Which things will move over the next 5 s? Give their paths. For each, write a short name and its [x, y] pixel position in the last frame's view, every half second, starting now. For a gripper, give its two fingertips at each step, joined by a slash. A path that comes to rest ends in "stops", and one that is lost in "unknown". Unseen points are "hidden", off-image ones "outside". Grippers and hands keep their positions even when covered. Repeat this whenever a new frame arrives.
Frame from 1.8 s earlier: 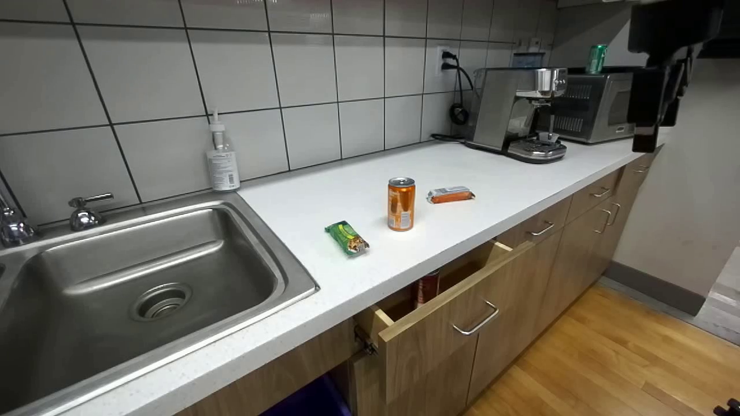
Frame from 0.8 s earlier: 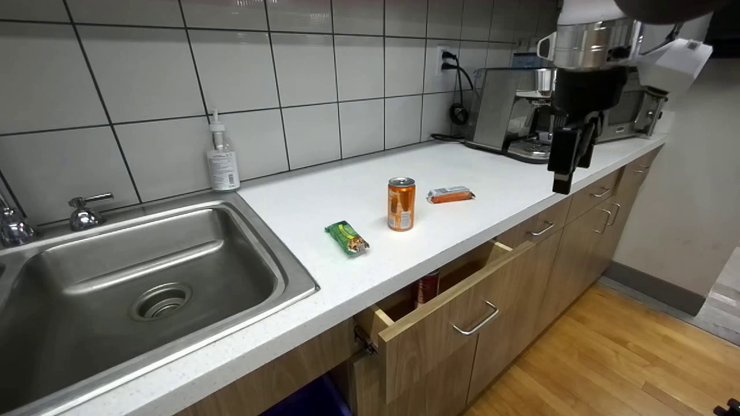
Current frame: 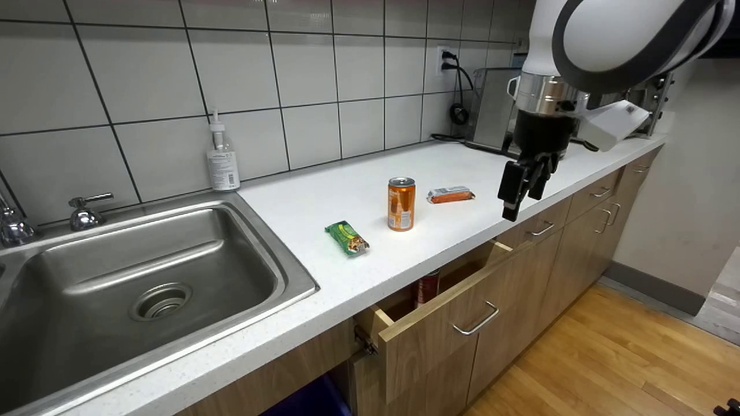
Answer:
gripper: [532, 198]/[511, 219] [517, 213]/[496, 234] [498, 225]/[477, 246] [495, 227]/[474, 247] [492, 229]/[472, 250] [477, 236]/[457, 258] [467, 247]/[446, 270] [466, 255]/[445, 279] [466, 264]/[443, 287] [466, 269]/[442, 291] [465, 272]/[439, 293]

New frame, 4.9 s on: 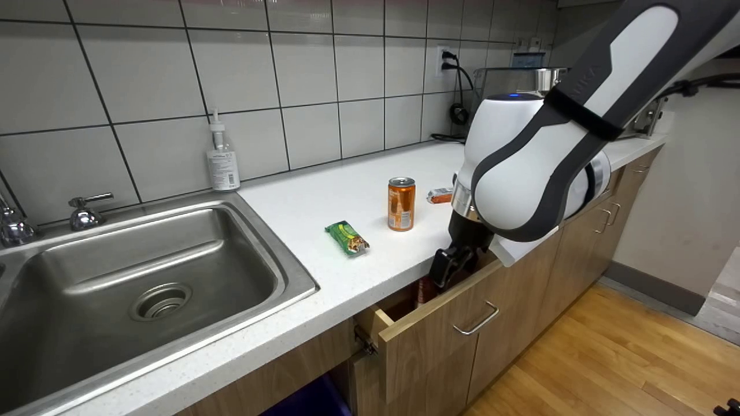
wooden drawer with metal handle: [437, 298] [438, 299] [441, 301] [446, 304] [451, 308] [457, 313] [463, 317] [466, 319] [471, 322] [476, 326] [480, 328]
dark red soda can: [425, 288] [426, 289] [430, 292] [435, 295] [441, 298] [448, 303] [453, 307] [458, 310] [462, 314] [469, 319] [474, 323]
gripper: [466, 271]/[441, 292] [463, 277]/[436, 295] [469, 281]/[442, 300] [476, 286]/[448, 305] [482, 290]/[455, 311] [490, 295]/[463, 318] [495, 301]/[469, 325] [497, 305]/[471, 331] [501, 310]/[475, 337] [508, 315]/[483, 344] [513, 320]/[488, 350]

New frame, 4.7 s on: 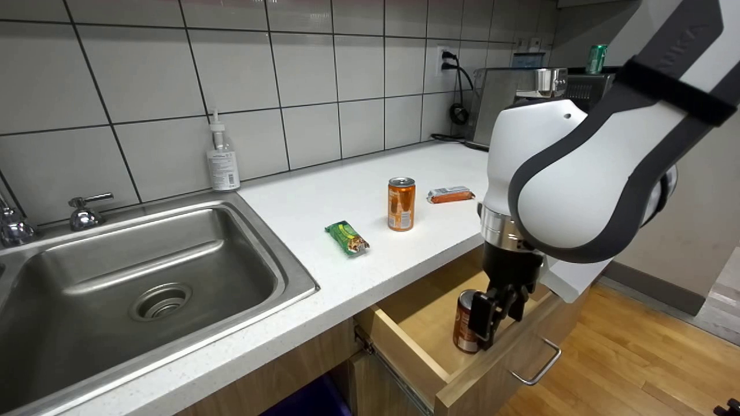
wooden drawer with metal handle: [478, 327] [481, 330] [486, 332] [491, 335] [494, 338] stops
dark red soda can: [472, 321] [476, 325] [482, 330] [489, 334] [493, 337] stops
gripper: [511, 318]/[486, 347] [515, 322]/[490, 353] [522, 328]/[498, 360] [528, 334]/[504, 368] [534, 340]/[508, 375] [539, 342]/[510, 376] [543, 333]/[514, 367] [536, 295]/[507, 327] [523, 251]/[493, 275] stops

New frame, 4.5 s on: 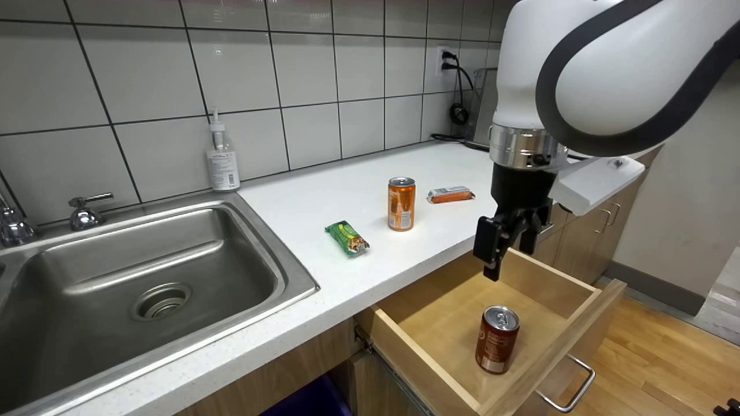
gripper: [523, 252]/[493, 277] [523, 252]/[493, 277] [518, 251]/[485, 273] [508, 231]/[475, 250] [500, 209]/[469, 225] [492, 200]/[462, 215] [492, 200]/[462, 215] [492, 200]/[462, 216] [484, 194]/[455, 210] [467, 181]/[441, 197] [444, 173]/[419, 189]

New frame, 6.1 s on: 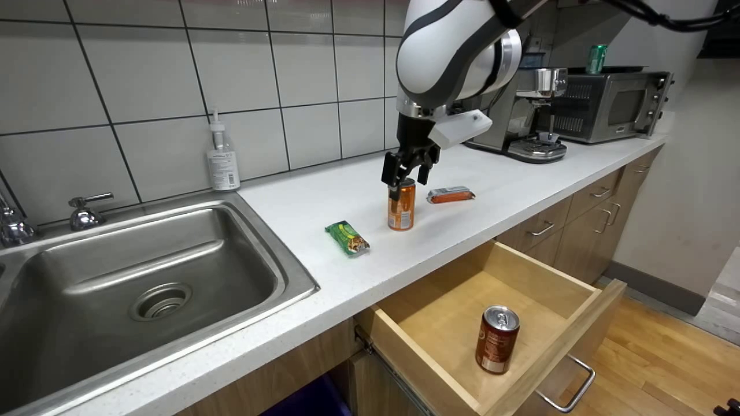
orange soda can: [401, 205] [401, 205] [401, 205] [401, 205] [400, 201] [405, 199] [418, 204] [438, 212] [465, 221] [495, 231] [514, 234]
gripper: [420, 183]/[397, 199] [413, 185]/[389, 201] [410, 191]/[392, 203] [408, 192]/[393, 203] [404, 189]/[389, 200] [410, 185]/[395, 197] [423, 189]/[409, 201] [442, 197]/[428, 210] [469, 206]/[456, 220] [498, 216]/[486, 231] [521, 220]/[508, 234]

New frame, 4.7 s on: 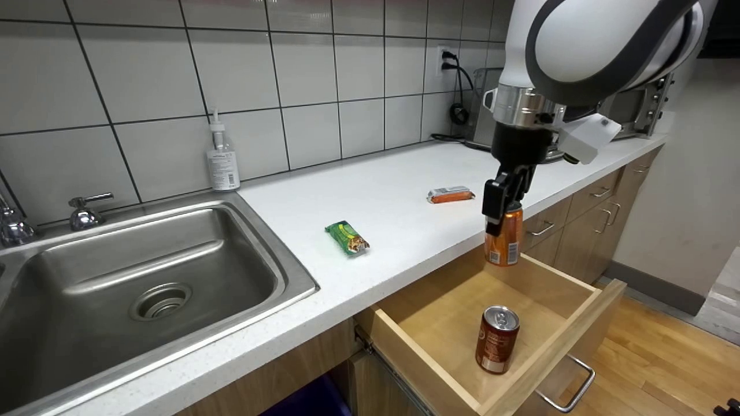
orange soda can: [504, 233] [519, 235] [512, 244] [509, 260] [509, 276] [509, 289] [509, 295] stops
gripper: [507, 218]/[494, 233] [524, 220]/[511, 234] [516, 229]/[504, 243] [513, 246]/[500, 261] [512, 261]/[500, 277] [513, 273]/[501, 289] [512, 279]/[501, 296] [512, 280]/[501, 297] [510, 280]/[499, 297] [513, 277]/[498, 300] [513, 272]/[496, 297]

